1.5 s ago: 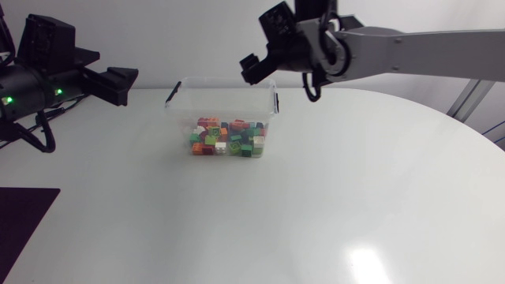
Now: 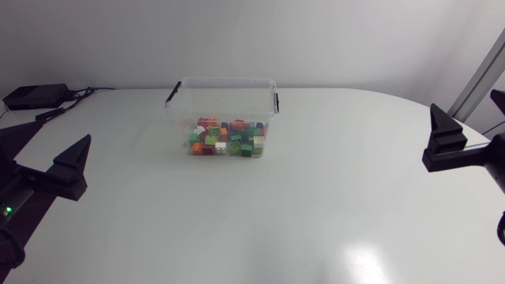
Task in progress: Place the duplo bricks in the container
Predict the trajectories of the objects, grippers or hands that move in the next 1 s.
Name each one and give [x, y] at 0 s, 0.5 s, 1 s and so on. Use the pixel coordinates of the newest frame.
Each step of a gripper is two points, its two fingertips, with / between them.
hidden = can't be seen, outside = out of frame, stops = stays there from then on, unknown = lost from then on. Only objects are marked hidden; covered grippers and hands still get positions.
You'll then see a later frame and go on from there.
robot's left gripper: [46, 126]/[97, 141] [55, 158]/[103, 166] [65, 176]/[109, 178]
robot's right gripper: [421, 113]/[484, 98] [407, 155]/[459, 148] [394, 177]/[438, 176]

